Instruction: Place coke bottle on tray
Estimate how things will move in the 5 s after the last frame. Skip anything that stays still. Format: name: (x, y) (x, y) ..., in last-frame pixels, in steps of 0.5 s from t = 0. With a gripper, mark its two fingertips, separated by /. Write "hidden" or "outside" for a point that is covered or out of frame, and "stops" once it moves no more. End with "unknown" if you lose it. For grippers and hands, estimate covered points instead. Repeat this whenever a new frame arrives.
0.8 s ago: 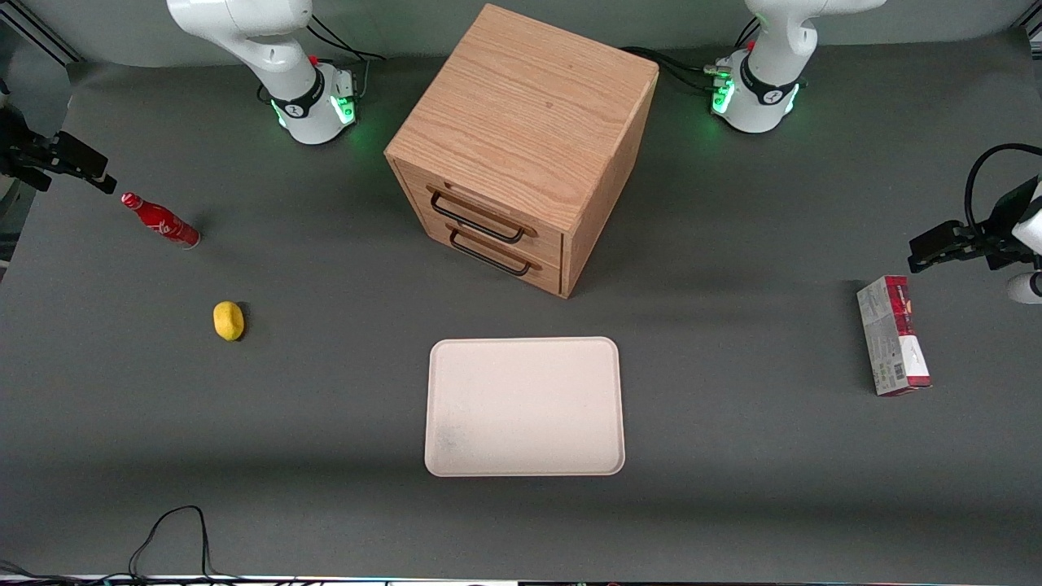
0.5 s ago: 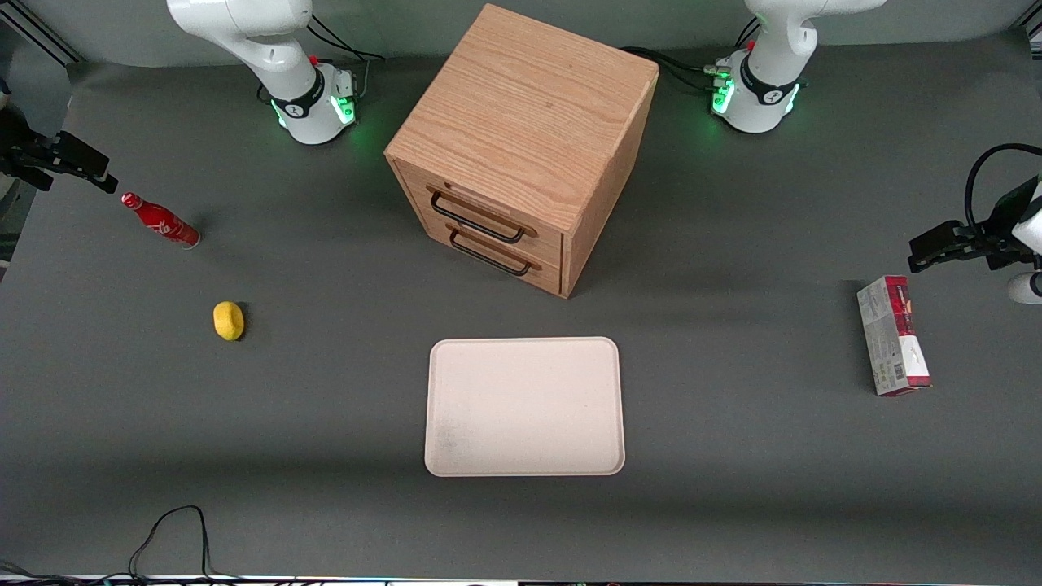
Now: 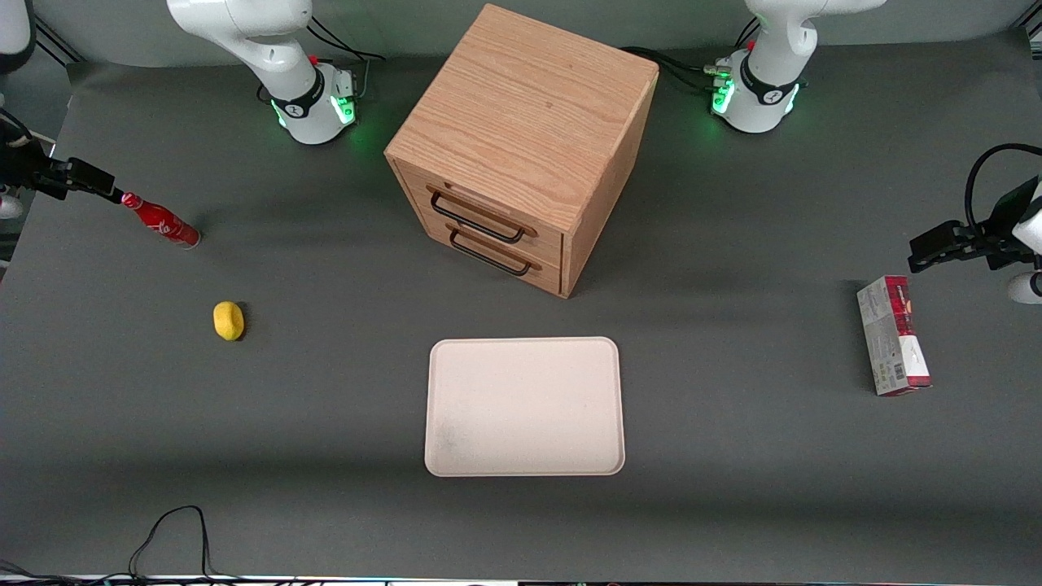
red coke bottle: (163, 221) (163, 221) (163, 221) (163, 221) (163, 221) (158, 222) (128, 230) (99, 260) (115, 289) (212, 329) (324, 372)
gripper: (68, 196)/(119, 199) (97, 202)/(140, 203) (111, 202)/(150, 202) (118, 207)/(154, 206) (131, 207)/(150, 207) (134, 207)/(148, 207) (93, 212)/(108, 211) (47, 248)/(66, 248) (72, 271)/(94, 271) (170, 309)/(192, 309) (297, 356)/(318, 357)

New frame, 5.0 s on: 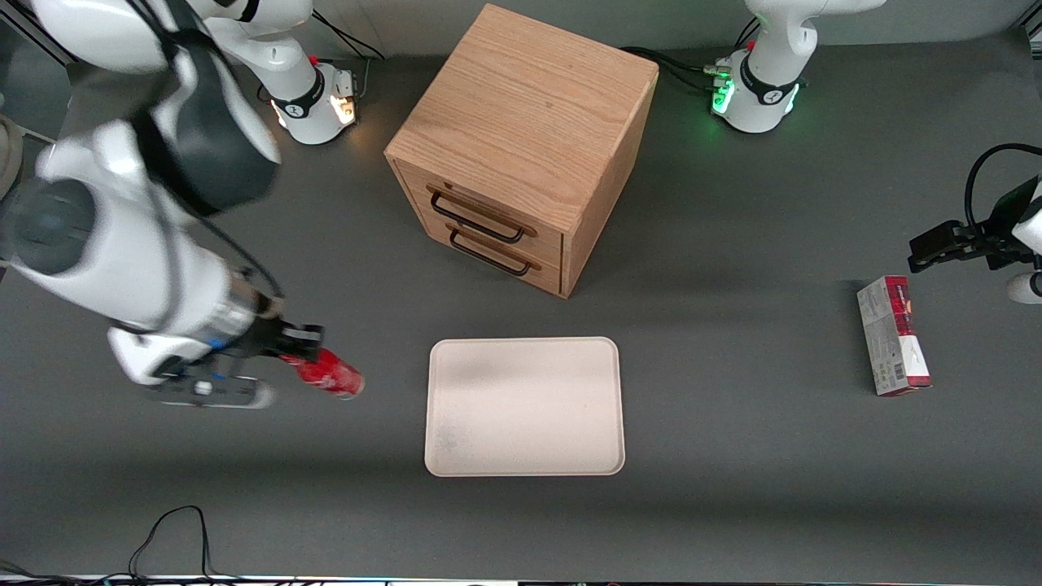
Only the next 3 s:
red coke bottle: (322, 371) (425, 410) (436, 419) (446, 427) (456, 435) stops
gripper: (295, 355)/(316, 356) (402, 395)/(420, 396) (429, 417)/(446, 419) (418, 425)/(452, 428) (398, 423)/(448, 427) (311, 368)/(367, 375) (153, 273)/(212, 278)

